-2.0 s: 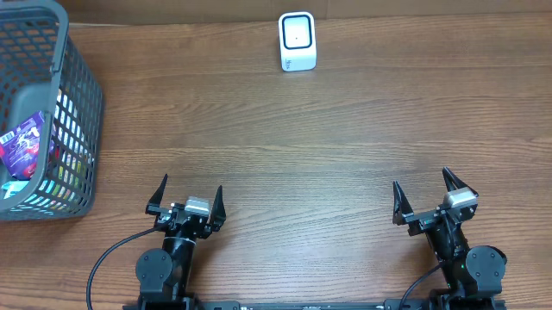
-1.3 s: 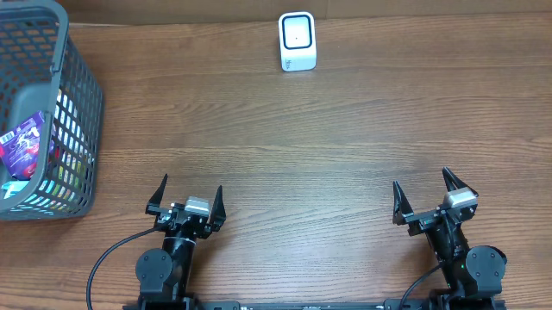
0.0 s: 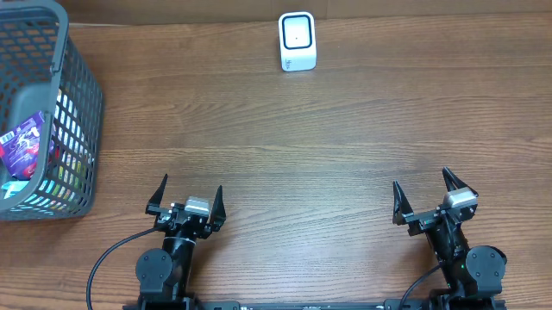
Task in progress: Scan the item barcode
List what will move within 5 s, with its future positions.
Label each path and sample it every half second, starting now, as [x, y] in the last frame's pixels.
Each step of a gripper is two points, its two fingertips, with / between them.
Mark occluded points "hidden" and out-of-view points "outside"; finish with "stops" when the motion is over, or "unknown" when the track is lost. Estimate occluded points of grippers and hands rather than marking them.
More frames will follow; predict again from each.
robot's left gripper: [167, 178]/[214, 188] [167, 177]/[214, 188] [167, 178]/[214, 188] [166, 177]/[213, 187] [162, 176]/[211, 183] [157, 161]/[207, 167] [164, 102]/[216, 113] [178, 79]/[226, 89] [181, 89]/[226, 93] [135, 82]/[188, 69] [44, 94]/[94, 61]
robot's right gripper: [396, 182]/[442, 169] [396, 182]/[442, 169] [396, 182]/[442, 169] [395, 183]/[440, 169] [395, 182]/[442, 167] [397, 171]/[444, 156] [397, 150]/[443, 136] [393, 127]/[438, 114] [383, 133]/[423, 122] [388, 128]/[428, 126] [398, 123]/[440, 127]

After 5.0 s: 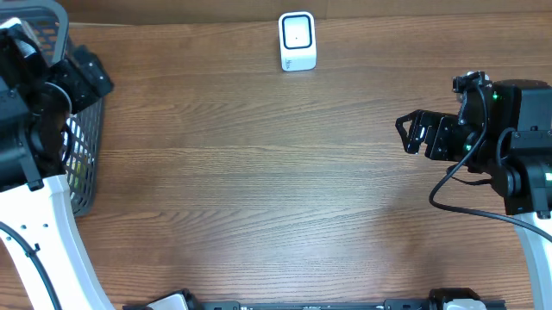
robot's left gripper: [44, 94]/[94, 61] outside/[40, 76] outside/[10, 92] outside/[11, 89] [2, 137]/[32, 104] [17, 147]/[46, 115] [18, 150]/[46, 119] [18, 164]/[41, 137] [37, 145]/[37, 145] [20, 146]/[45, 117] [33, 149]/[60, 121]

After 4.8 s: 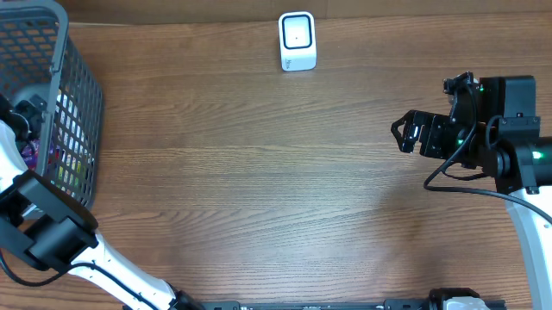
purple packet: [28, 146] [28, 146] [31, 148] [31, 148] [31, 148] [31, 148] [33, 150] [32, 149] [20, 136] [56, 67] [180, 52]
robot's left gripper: [23, 144]/[51, 115] [42, 143]/[47, 138] [38, 135]/[38, 135] outside [3, 142]/[34, 112] [28, 155]/[56, 129] [35, 160]/[56, 142] [40, 167]/[53, 156] [23, 140]/[23, 140] outside [201, 48]/[201, 48]

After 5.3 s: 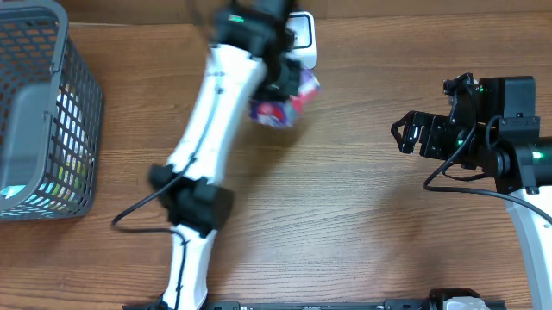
purple packet: [285, 97] [324, 151] stops
robot's left gripper: [285, 97]/[285, 97] [308, 126]/[333, 129] [120, 36]/[161, 20] outside [27, 125]/[52, 105] [55, 134]/[79, 112] [60, 136]/[83, 117] [68, 137]/[85, 121] [6, 108]/[34, 84] outside/[11, 101] outside

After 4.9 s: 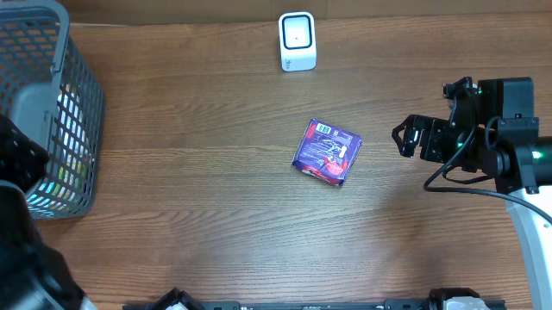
white tube with gold cap: [66, 124] [66, 124] [66, 124] [66, 124] [66, 124] [64, 124] [106, 119] [161, 112] [215, 105] [272, 134] [283, 139]
robot's left gripper: outside outside outside/[19, 103] [36, 133]/[61, 107] [54, 138]/[81, 117] [67, 130]/[67, 130] [39, 120]/[39, 120] [17, 77]/[17, 77] [208, 107]/[208, 107] [264, 134]/[290, 134] [213, 75]/[248, 69]

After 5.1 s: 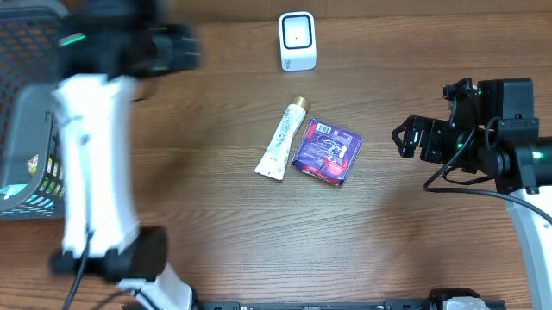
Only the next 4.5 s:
green and yellow pouch: [53, 176] [53, 176] [53, 176] hidden hidden hidden [86, 86] [222, 92] [256, 140] [256, 140]
robot's left gripper: [165, 62]/[202, 52] outside/[10, 119] [23, 183]/[47, 153] [47, 196]/[70, 167] [65, 187]/[66, 186] [16, 145]/[17, 144] [56, 62]/[57, 61] [241, 121]/[242, 121] [241, 145]/[266, 148] [211, 84]/[246, 84]

